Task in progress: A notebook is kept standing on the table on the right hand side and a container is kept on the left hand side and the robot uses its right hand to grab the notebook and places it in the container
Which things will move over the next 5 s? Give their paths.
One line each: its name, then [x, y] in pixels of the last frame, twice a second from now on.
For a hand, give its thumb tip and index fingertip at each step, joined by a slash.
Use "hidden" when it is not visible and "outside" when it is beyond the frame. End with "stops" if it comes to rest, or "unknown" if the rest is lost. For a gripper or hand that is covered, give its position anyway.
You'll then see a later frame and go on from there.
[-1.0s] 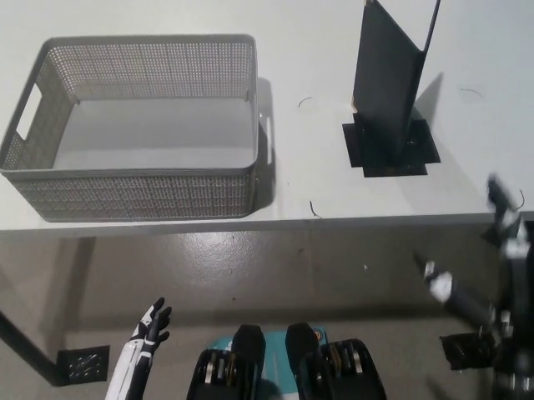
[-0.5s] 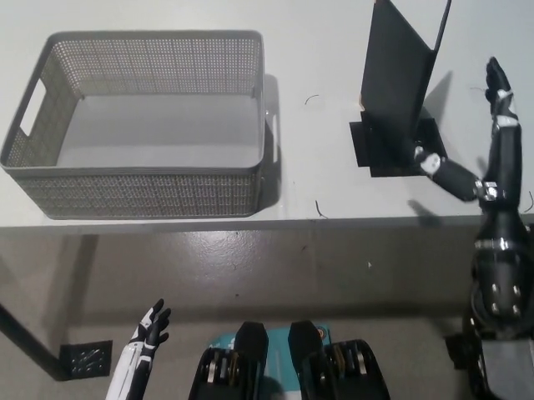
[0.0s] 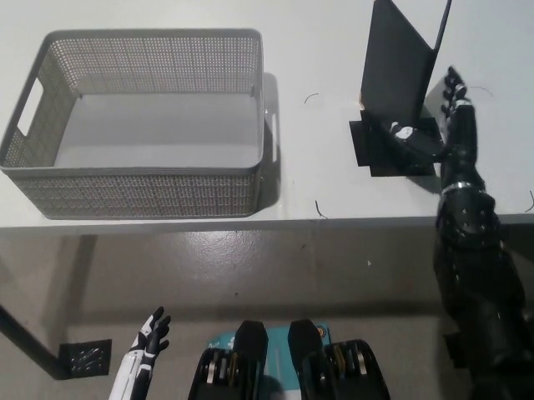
black notebook: [400, 68] [396, 62] [388, 60] [315, 20] [171, 4] [167, 60] [178, 90] [194, 120] [188, 134] [185, 141] [185, 141]
left robot hand: [158, 326]/[162, 308] [158, 332]/[163, 313] [157, 339]/[162, 320] [158, 341]/[163, 323] [159, 342]/[164, 323] [164, 341]/[169, 323] [169, 344]/[174, 324] [169, 347]/[174, 327] [169, 349]/[175, 328] [168, 345]/[174, 325] [168, 313]/[174, 294]
right robot hand: [384, 123]/[451, 68] [376, 92]/[424, 71] [387, 60]/[418, 53] [344, 18]/[370, 17] [196, 0]/[234, 0] [160, 36]/[196, 10] [159, 56]/[210, 0] [255, 0]/[279, 0] [324, 83]/[379, 19] [374, 241]/[444, 153] [372, 332]/[431, 251]

